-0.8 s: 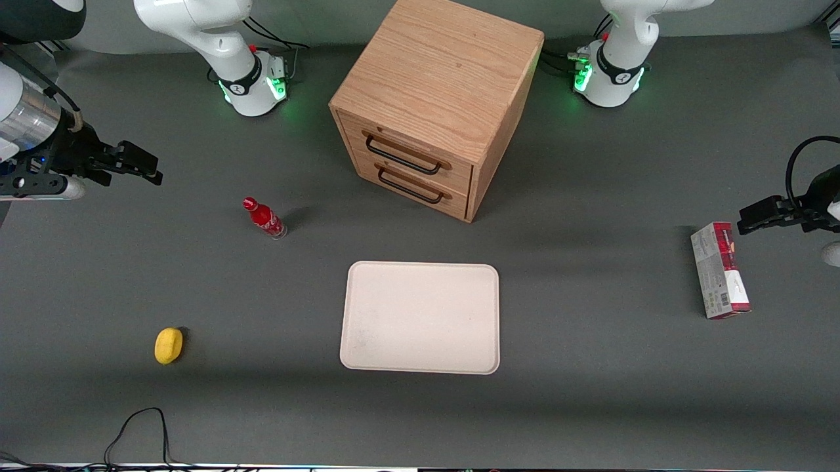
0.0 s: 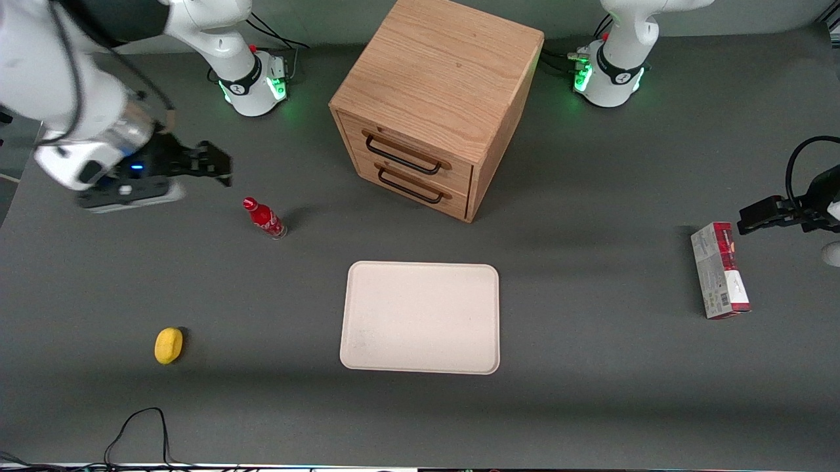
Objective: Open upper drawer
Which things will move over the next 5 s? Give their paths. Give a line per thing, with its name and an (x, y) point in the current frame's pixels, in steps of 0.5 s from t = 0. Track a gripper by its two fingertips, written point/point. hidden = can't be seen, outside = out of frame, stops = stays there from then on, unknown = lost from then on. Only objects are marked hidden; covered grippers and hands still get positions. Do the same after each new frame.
upper wooden drawer with black handle: (425, 110) (425, 110) (425, 110) (425, 110) (425, 110) (418, 124) (400, 160) (389, 181) (384, 190) (379, 198) (379, 198)
left gripper: (231, 181)/(230, 164) (330, 127)/(319, 111) (386, 122)/(370, 107) (406, 145)/(388, 132) (407, 155)/(394, 145) (397, 174)/(389, 166) (373, 214)/(366, 206) (330, 240)/(322, 229) (281, 255)/(274, 239) (233, 259)/(226, 239) (192, 202)/(189, 184)

